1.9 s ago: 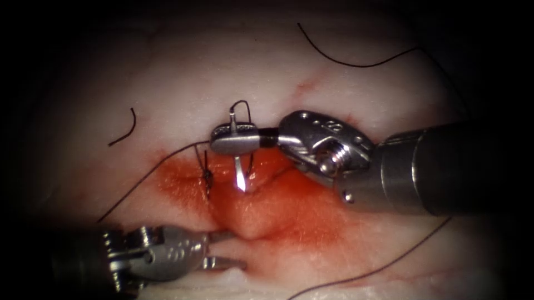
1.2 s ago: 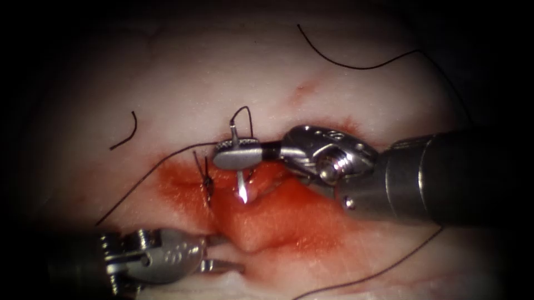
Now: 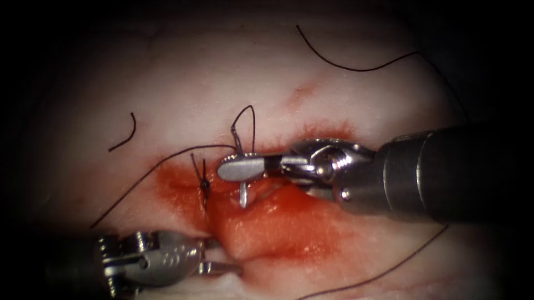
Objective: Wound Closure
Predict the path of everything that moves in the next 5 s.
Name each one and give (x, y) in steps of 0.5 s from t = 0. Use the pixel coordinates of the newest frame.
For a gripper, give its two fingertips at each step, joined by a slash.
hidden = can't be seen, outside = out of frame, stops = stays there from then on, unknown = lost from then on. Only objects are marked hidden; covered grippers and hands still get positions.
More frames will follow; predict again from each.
curved suture needle: (240, 173) (242, 172) (243, 172) (244, 172) (242, 175) (240, 178) (233, 178) (204, 164) (163, 152) (110, 136) (104, 148)
long black suture thread: (279, 184) (279, 181) (279, 178) (279, 175) (279, 177) (279, 179) (279, 181) (274, 184) (270, 184) (266, 180) (264, 179)
left gripper: (228, 242)/(243, 270) (232, 228)/(244, 266) (236, 213)/(245, 262) (240, 201)/(246, 254) (248, 199)/(252, 234) (256, 197)/(258, 214) (246, 180)/(245, 192) (211, 155)/(209, 165) (167, 143)/(165, 162) (96, 137)/(97, 166) (80, 170)/(83, 203)
right gripper: (219, 162)/(218, 172) (244, 151)/(242, 163) (268, 140)/(267, 155) (287, 135)/(286, 155) (285, 155)/(287, 189) (282, 176)/(287, 222) (263, 172)/(261, 224) (252, 175)/(246, 211) (249, 178)/(241, 205) (250, 177)/(243, 206) (246, 175)/(238, 210)

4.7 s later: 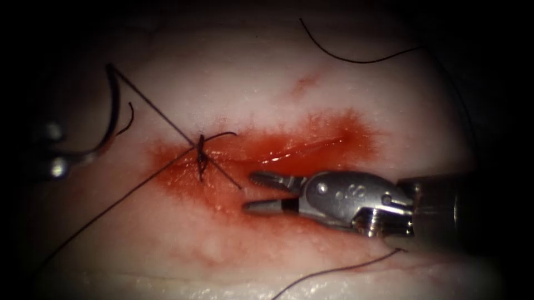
curved suture needle: (86, 128) (116, 162) (138, 196) (149, 234) (117, 264) hidden hidden hidden hidden hidden hidden
long black suture thread: (263, 178) (264, 180) (267, 185) (270, 196) (269, 205) (265, 196) (263, 179) (263, 179) (258, 186) (255, 192) (259, 186)
left gripper: (62, 133)/(63, 166) (92, 195)/(96, 227) (111, 232)/(116, 264) outside outside outside outside outside outside outside outside
right gripper: (250, 177)/(244, 207) (243, 175)/(235, 212) (240, 193)/(233, 227) (244, 241)/(240, 257) outside outside (240, 180)/(240, 240) (246, 186)/(244, 210) (235, 252)/(234, 259) outside (241, 224)/(248, 293)

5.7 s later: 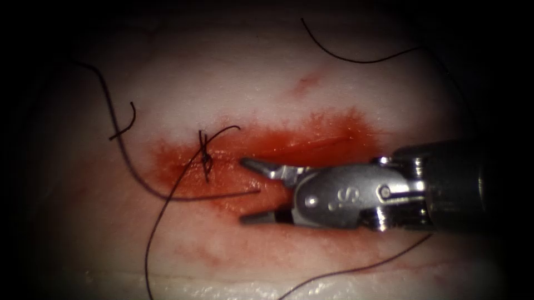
long black suture thread: (259, 181) (256, 184) (257, 181) (260, 178) (262, 176) (259, 172) (228, 188) (212, 198) (217, 193) (223, 189) (228, 186)
right gripper: (240, 161)/(240, 219) (240, 242)/(239, 267) outside (273, 216)/(277, 290) (259, 185)/(264, 250) (257, 184)/(259, 213) outside outside outside (260, 165)/(259, 220) (262, 190)/(261, 230)

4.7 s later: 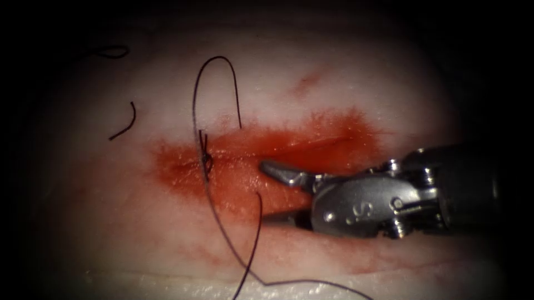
long black suture thread: (225, 187) (229, 185) (227, 177) (210, 156) (215, 164) (208, 169) (204, 171) (202, 171) (197, 174) (193, 180) (192, 186)
right gripper: (260, 165)/(259, 220) (263, 207)/(262, 237) (265, 241)/(264, 251) outside outside (251, 181)/(259, 244) (262, 166)/(268, 223) (250, 181)/(251, 206) (239, 221)/(239, 232) (235, 269)/(234, 282) outside

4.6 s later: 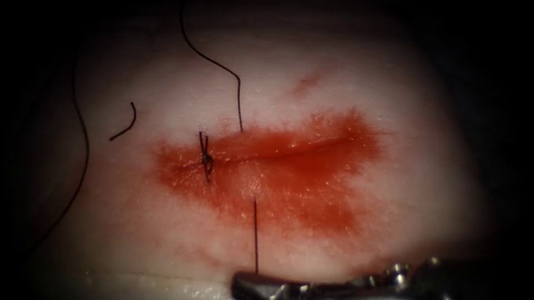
long black suture thread: (192, 182) (192, 187) (193, 191) (198, 189) (198, 189) (198, 189) (196, 193) (194, 196) (191, 199) (193, 199) (195, 198)
right gripper: (234, 279)/(234, 292) outside outside (266, 212)/(270, 272) (264, 207)/(266, 242) (262, 202)/(262, 212) (258, 236)/(258, 246) (255, 269)/(255, 281) outside (325, 198)/(325, 257) (321, 162)/(313, 217)

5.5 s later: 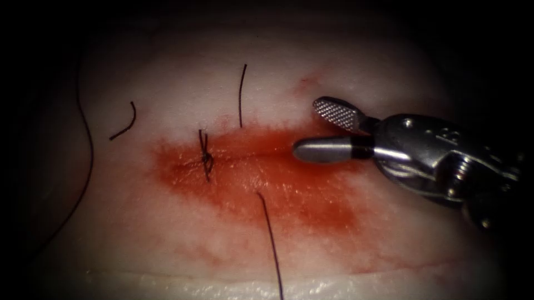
curved suture needle: hidden hidden hidden hidden (15, 104) (35, 111) (46, 111) (79, 69) (133, 53) (165, 54) (165, 50)
long black suture thread: (195, 198) (195, 198) (195, 198) (196, 198) (196, 198) (199, 194) (201, 192) (199, 191) (197, 187) stops
left gripper: outside outside outside outside outside (52, 90)/(58, 105) (58, 87)/(64, 102) (96, 58)/(101, 69) (156, 56)/(161, 68) (156, 35)/(193, 110) (156, 71)/(175, 123)
right gripper: (315, 103)/(294, 150) (279, 98)/(257, 130) (258, 88)/(236, 110) (241, 86)/(225, 102) (221, 93)/(216, 100) (217, 80)/(214, 85) (225, 71)/(222, 78) (280, 23)/(265, 51) (327, 17)/(312, 59) (327, 52)/(319, 103) (323, 73)/(315, 123)

